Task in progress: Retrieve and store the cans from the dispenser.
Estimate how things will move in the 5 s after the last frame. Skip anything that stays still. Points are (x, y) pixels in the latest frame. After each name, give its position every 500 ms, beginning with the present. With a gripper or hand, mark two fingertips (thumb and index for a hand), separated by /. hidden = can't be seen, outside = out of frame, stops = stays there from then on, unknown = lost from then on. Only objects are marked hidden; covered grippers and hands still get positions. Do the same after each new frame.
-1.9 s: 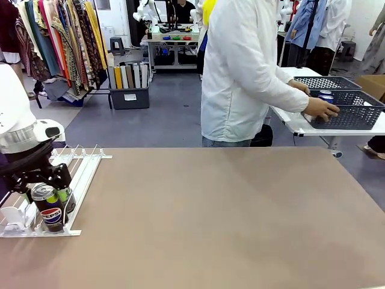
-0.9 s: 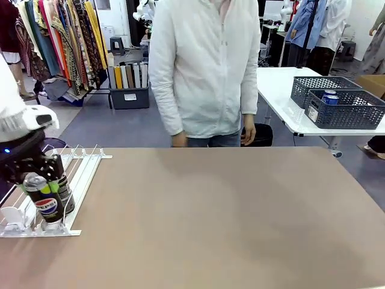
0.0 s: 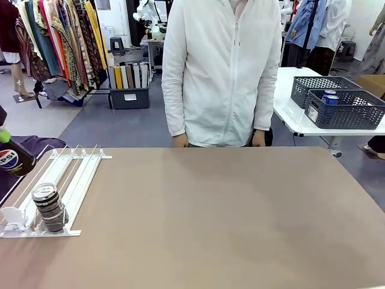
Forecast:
black Pepsi can with lime mark: (11, 155) (14, 158) (91, 169) (168, 181) (213, 190) (210, 194) (208, 198) (208, 202) stops
gray plastic basket: (325, 93) (325, 93) (325, 93) (325, 93) (325, 93) (325, 89) (339, 79) (334, 104) (306, 159) (311, 175) (312, 178)
hand on the left: (188, 149)/(184, 155) (186, 151)/(183, 157) (217, 136)/(214, 144) (248, 122)/(246, 130) (282, 102)/(282, 110) (309, 80)/(313, 86) (315, 73)/(320, 81) (293, 91)/(296, 100) (258, 125)/(257, 138) (257, 133)/(256, 147) (225, 141)/(224, 150)
hand on the right: (253, 145)/(257, 151) (256, 144)/(259, 149) (261, 129)/(265, 134) (266, 115)/(271, 118) (278, 93)/(284, 95) (291, 71)/(298, 71) (302, 65)/(309, 67) (305, 84)/(313, 90) (298, 123)/(308, 132) (301, 132)/(314, 136) (279, 137)/(291, 142)
robot's left gripper: (6, 139)/outside (11, 142)/outside (91, 128)/(67, 126) (201, 164)/(184, 156) (226, 193)/(210, 183) (219, 193)/(203, 183) (219, 194)/(203, 183) (224, 191)/(201, 177) (223, 180)/(198, 166) (147, 116)/(121, 120) (33, 115)/(29, 142)

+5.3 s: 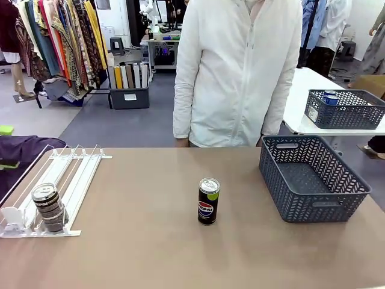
black Pepsi can with lime mark: (208, 202) (208, 202) (208, 202) (209, 201) (264, 169) (301, 156) (301, 161) stops
hand on the left: (189, 151)/(185, 158) (191, 152)/(187, 159) (207, 142)/(204, 151) (217, 167)/(215, 176) (262, 149)/(271, 151) (299, 138)/(316, 137) (278, 133)/(291, 135) (224, 130)/(228, 135) (165, 151)/(161, 158) (159, 156)/(155, 163) (164, 157)/(161, 164)
hand on the right: (259, 146)/(263, 153) (262, 147)/(267, 154) (259, 146)/(264, 153) (255, 145)/(259, 152) (253, 144)/(257, 151) (250, 144)/(254, 151) (246, 145)/(250, 152) (238, 147)/(243, 154) (231, 148)/(235, 156) (232, 150)/(236, 157) (239, 149)/(243, 156)
robot's left gripper: (13, 134)/(18, 162) (12, 131)/(16, 160) (11, 131)/(16, 160) (12, 133)/(16, 162) (30, 151)/(6, 174) (40, 158)/(2, 170) (51, 161)/(15, 165) (58, 168)/(22, 171) (64, 183)/(30, 187) (63, 193)/(29, 198) (65, 196)/(32, 199)

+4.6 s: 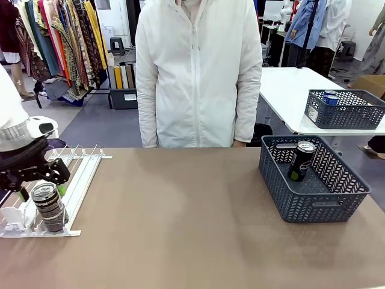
black and silver Pepsi can: (51, 208) (50, 208) (50, 208) (49, 206) (46, 193) (38, 175) (33, 169) (76, 168) (152, 168) (195, 185) (200, 193)
hand on the left: (158, 157)/(154, 164) (166, 157)/(162, 164) (174, 158)/(171, 165) (183, 157)/(180, 164) (195, 151)/(191, 158) (192, 149)/(189, 157) (174, 151)/(170, 159) (171, 153)/(167, 161) (180, 154)/(176, 161) (186, 154)/(183, 161) (191, 154)/(188, 161)
hand on the right: (232, 150)/(236, 157) (241, 149)/(245, 156) (250, 147)/(254, 155) (257, 145)/(261, 153) (256, 140)/(260, 147) (256, 141)/(259, 148) (235, 144)/(239, 150) (232, 144)/(236, 151) (246, 145)/(251, 152) (241, 144)/(245, 151) (236, 141)/(240, 149)
robot's left gripper: (63, 195)/(29, 200) (66, 195)/(32, 199) (65, 197)/(33, 200) (60, 201)/(38, 202) (60, 195)/(38, 196) (48, 159)/(23, 159) (44, 165)/(18, 166) (53, 165)/(28, 166) (168, 160)/(148, 158) (211, 189)/(194, 180) (211, 193)/(196, 184)

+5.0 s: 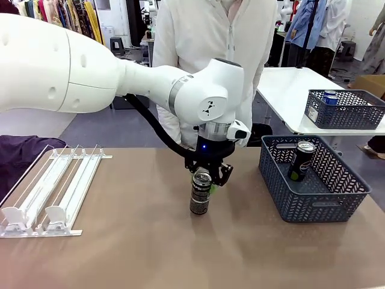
black and silver Pepsi can: (200, 193) (199, 194) (199, 194) (200, 193) (220, 180) (278, 153) (285, 167) stops
hand on the left: (191, 154)/(188, 161) (190, 152)/(186, 160) (186, 151)/(182, 158) (198, 162)/(195, 173) (223, 159)/(224, 169) (276, 136)/(287, 137) (264, 140)/(274, 147) (219, 124)/(224, 130) (195, 135)/(196, 141) (171, 145)/(169, 153) (168, 149)/(165, 157)
hand on the right: (236, 141)/(240, 149) (252, 143)/(256, 149) (241, 147)/(245, 154) (245, 145)/(249, 152) (248, 143)/(252, 149) (250, 142)/(254, 148) (247, 144)/(251, 151) (241, 145)/(245, 152) (236, 145)/(240, 152) (231, 146)/(235, 152) (239, 144)/(246, 150)
robot's left gripper: (211, 193)/(196, 184) (213, 190)/(194, 180) (217, 176)/(192, 165) (166, 133)/(138, 136) (48, 117)/(46, 143) (20, 128)/(33, 155) (15, 121)/(28, 149) stops

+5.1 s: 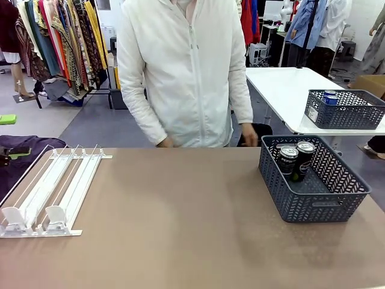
black Pepsi can with lime mark: (301, 161) (301, 161) (301, 160) (304, 123) (307, 86) (311, 69) (316, 80) (322, 92) stops
black and silver Pepsi can: (285, 167) (285, 167) (285, 165) (291, 125) (297, 86) (302, 67) (308, 78) (313, 89) stops
gray plastic basket: (312, 178) (312, 178) (313, 176) (314, 133) (314, 90) (316, 69) (320, 81) (324, 92) stops
hand on the left: (174, 147)/(171, 155) (249, 126)/(251, 143) (266, 140)/(265, 163) (282, 110)/(283, 125) (297, 79)/(301, 88) (295, 74)/(300, 79) (270, 109)/(271, 114) (245, 143)/(241, 149) (170, 151)/(166, 158) (159, 151)/(155, 158) (154, 154)/(150, 161)
hand on the right: (245, 143)/(253, 149) (308, 132)/(327, 140) (306, 137)/(316, 140) (294, 106)/(303, 108) (282, 75)/(289, 75) (274, 65)/(280, 65) (270, 86)/(276, 87) (266, 108)/(273, 110) (253, 144)/(260, 149) (230, 147)/(234, 155) (229, 149)/(233, 157)

